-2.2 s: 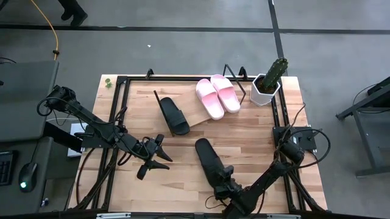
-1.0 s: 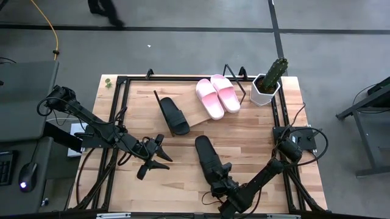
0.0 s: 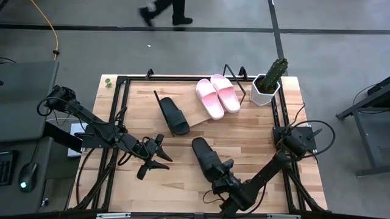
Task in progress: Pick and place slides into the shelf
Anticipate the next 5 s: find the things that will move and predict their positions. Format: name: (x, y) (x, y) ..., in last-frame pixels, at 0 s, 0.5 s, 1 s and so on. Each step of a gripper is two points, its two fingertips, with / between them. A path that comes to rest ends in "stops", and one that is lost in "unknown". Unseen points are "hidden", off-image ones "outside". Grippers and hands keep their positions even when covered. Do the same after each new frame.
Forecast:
black slide sandal: (208, 161) (208, 155) (210, 141) (211, 128) (213, 118) (217, 113) (221, 109) (225, 105) (219, 101) (210, 97) (200, 94)
robot's left gripper: (172, 162)/(169, 168) (172, 162)/(169, 168) (173, 160)/(171, 166) (177, 151)/(175, 157) stops
robot's right gripper: (212, 165)/(212, 165) (213, 159)/(213, 159) (215, 149)/(215, 149) (214, 133)/(214, 133) (216, 124)/(216, 124) (221, 119)/(221, 119) (231, 108)/(231, 108) (234, 107)/(234, 107) (224, 99)/(224, 99) (214, 91)/(214, 91) (203, 91)/(203, 91)

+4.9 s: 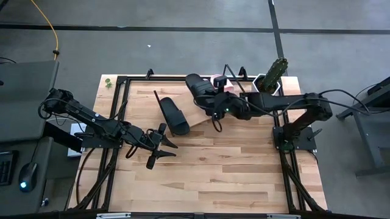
black slide sandal: (203, 94) (199, 92) (196, 96) (196, 96) (193, 98) (192, 100) (194, 101) (197, 101) (195, 104) (192, 106) (193, 108)
robot's right gripper: (206, 91)/(206, 91) (201, 89)/(201, 89) (198, 93)/(198, 93) (198, 93)/(198, 93) (195, 94)/(195, 94) (195, 97)/(195, 97) (201, 101)/(201, 101) (203, 100)/(203, 100) (198, 105)/(198, 105) (195, 108)/(195, 108) (196, 109)/(196, 109)

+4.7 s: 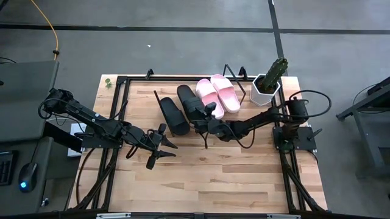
robot's right gripper: (195, 108)/(195, 108) (196, 109)/(196, 109) (195, 111)/(195, 111) (195, 112)/(195, 112) (196, 113)/(196, 113) (196, 114)/(196, 114) (196, 116)/(196, 115) (196, 117)/(196, 115) (195, 118)/(195, 116) (195, 120)/(196, 116) (194, 122)/(195, 118)

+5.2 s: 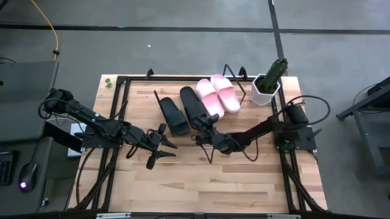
robot's left gripper: (177, 149)/(176, 155) (175, 147)/(173, 153) (171, 138)/(169, 145) (171, 121)/(171, 128) (173, 114)/(173, 120) (172, 116)/(172, 122) (168, 119)/(168, 125) (166, 124)/(165, 130) (166, 124)/(165, 130) (166, 124)/(164, 130) (156, 121)/(155, 127)
robot's right gripper: (194, 121)/(196, 117) (196, 121)/(199, 115) (200, 126)/(202, 119) (214, 122)/(214, 115) (232, 117)/(232, 110) (244, 120)/(243, 113) (249, 121)/(247, 114) (253, 124)/(252, 117) (258, 123)/(257, 116) stops

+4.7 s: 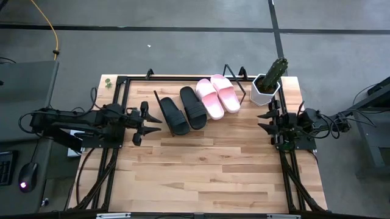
robot's left gripper: (162, 123)/(161, 129) (154, 121)/(152, 127) (153, 122)/(152, 128) (154, 122)/(153, 128) (154, 122)/(153, 128) (154, 122)/(153, 127) (156, 122)/(155, 128) stops
robot's right gripper: (257, 123)/(257, 117) (257, 124)/(256, 117) (256, 125)/(255, 118) (254, 126)/(253, 120) (253, 128)/(252, 121) (250, 128)/(250, 122) (246, 132)/(246, 126) stops

